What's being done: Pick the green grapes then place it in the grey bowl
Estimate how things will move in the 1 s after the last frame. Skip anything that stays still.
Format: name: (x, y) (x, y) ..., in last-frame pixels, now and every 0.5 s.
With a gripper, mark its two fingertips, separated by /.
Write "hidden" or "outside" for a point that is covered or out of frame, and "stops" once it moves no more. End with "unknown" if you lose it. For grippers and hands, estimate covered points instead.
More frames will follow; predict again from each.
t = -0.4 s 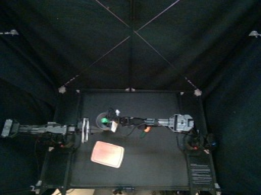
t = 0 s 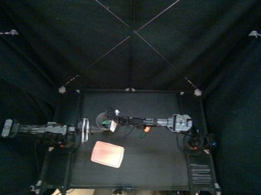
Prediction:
right gripper: (102, 125)/(106, 115) (110, 124)/(114, 115) (120, 140)/(122, 129)

